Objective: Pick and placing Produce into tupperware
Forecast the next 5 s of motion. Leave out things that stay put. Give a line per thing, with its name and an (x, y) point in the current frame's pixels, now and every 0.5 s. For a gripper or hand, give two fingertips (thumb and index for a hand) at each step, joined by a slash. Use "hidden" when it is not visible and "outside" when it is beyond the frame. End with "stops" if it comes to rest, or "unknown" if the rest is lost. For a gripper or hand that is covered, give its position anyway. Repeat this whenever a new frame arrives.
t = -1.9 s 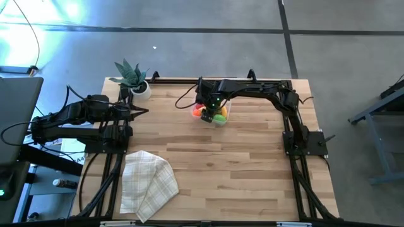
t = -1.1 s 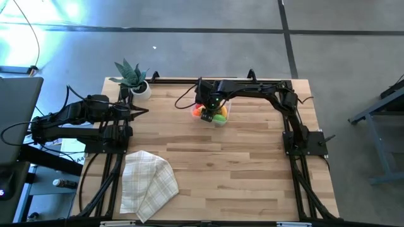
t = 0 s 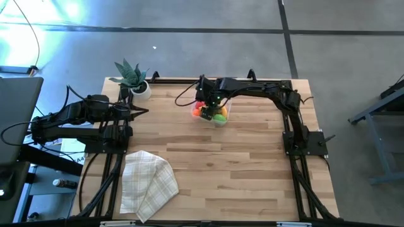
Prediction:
robot's left gripper: (148, 110)/(148, 110) (148, 110)/(148, 110) (148, 110)/(148, 110) (148, 110)/(148, 110) (148, 110)/(148, 110) (148, 110)/(148, 110) (148, 110)/(148, 110) (148, 110)/(148, 110) (148, 110)/(148, 110) (149, 102)/(149, 102) (141, 89)/(141, 89)
robot's right gripper: (203, 113)/(206, 105) (216, 104)/(219, 97) (249, 97)/(250, 91) (256, 104)/(256, 101) (265, 108)/(264, 106) (273, 107)/(273, 106) (262, 110)/(262, 110) (257, 114)/(257, 114) (254, 120)/(254, 119) stops

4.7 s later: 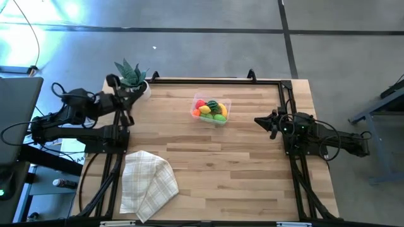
human hand: outside outside outside outside outside outside outside outside outside (0, 195)/(4, 185) (0, 185)/(2, 175)
robot's left gripper: (145, 94)/(145, 94) (141, 91)/(141, 91) (108, 91)/(108, 91) (137, 103)/(137, 103) (154, 117)/(154, 117) (160, 124)/(160, 124) stops

